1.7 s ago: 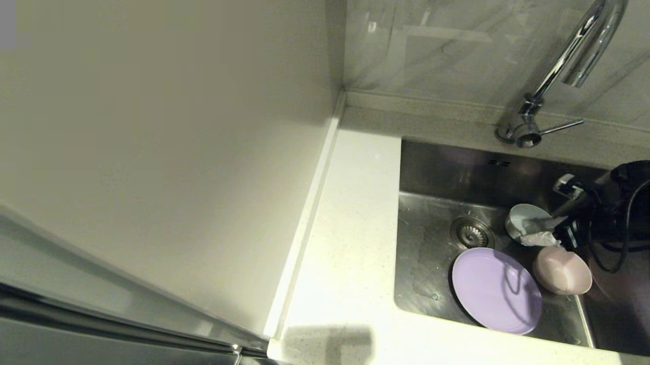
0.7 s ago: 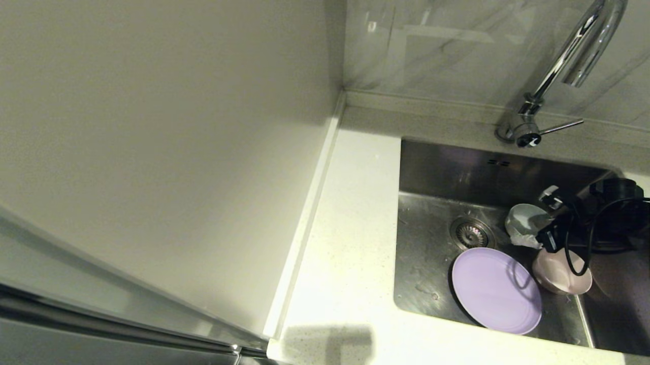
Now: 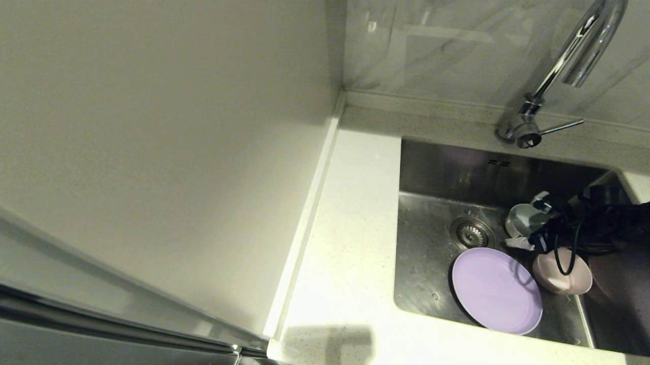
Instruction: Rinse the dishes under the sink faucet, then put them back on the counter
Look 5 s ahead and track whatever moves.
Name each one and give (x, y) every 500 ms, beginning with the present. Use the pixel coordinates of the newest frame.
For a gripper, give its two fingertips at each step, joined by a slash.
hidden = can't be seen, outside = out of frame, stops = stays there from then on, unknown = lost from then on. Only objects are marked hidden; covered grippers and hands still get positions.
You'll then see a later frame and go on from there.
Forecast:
pale blue bowl: (528, 224) (528, 224) (531, 224) (546, 223) (565, 215) (593, 209) (626, 202) (629, 171) (619, 116) (623, 77) (641, 64)
robot's right gripper: (508, 245)/(531, 232) (508, 247)/(529, 235) (518, 244)/(523, 241) (524, 240)/(525, 239) (541, 225)/(543, 224) (568, 220)/(569, 219) (597, 202)/(599, 202) (604, 153)/(606, 155) (621, 79)/(620, 82) outside/(648, 35) outside

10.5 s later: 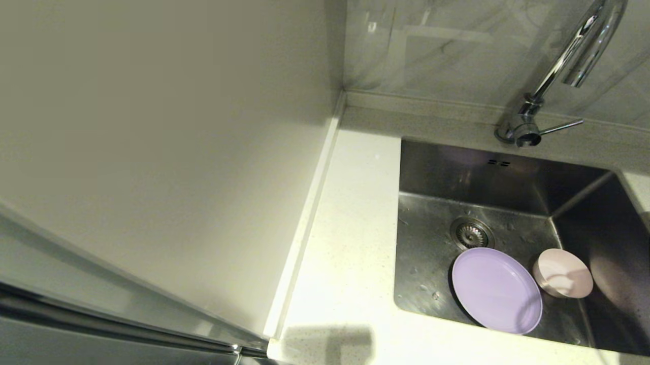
pink bowl: (563, 274) (563, 274) (563, 274) (563, 274) (563, 274) (563, 274) (563, 274) (563, 274) (564, 274) (568, 272) (590, 261)
robot's right gripper: outside outside outside (612, 209)/outside (570, 246)/(624, 236) (540, 254)/(584, 248) (532, 262)/(574, 259) (533, 266)/(577, 265) (529, 274)/(572, 275) (538, 276)/(560, 277) (561, 261)/(563, 261)

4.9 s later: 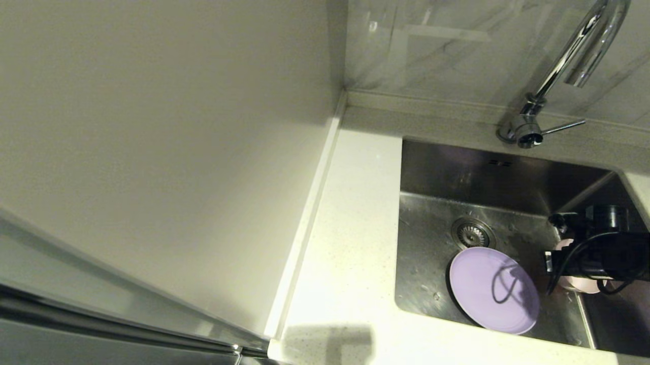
pink bowl: (581, 267) (614, 245) (599, 204) (580, 162) (571, 124) (615, 113) (638, 109) hidden hidden hidden hidden
robot's right gripper: (555, 267)/(556, 267) (580, 243)/(582, 243) (576, 212)/(578, 212) (542, 146)/(543, 147) (571, 89)/(571, 91) (611, 109)/(611, 111) outside outside outside outside outside

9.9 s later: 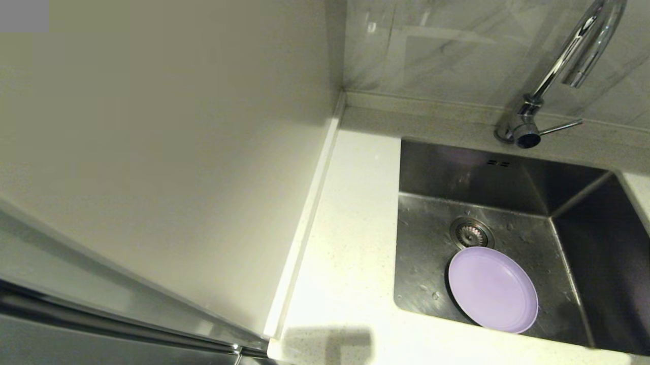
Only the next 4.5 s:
robot's right gripper: outside outside outside outside outside outside (560, 231)/(627, 235) (493, 243)/(537, 246) (483, 253)/(522, 255) (502, 268)/(540, 267)

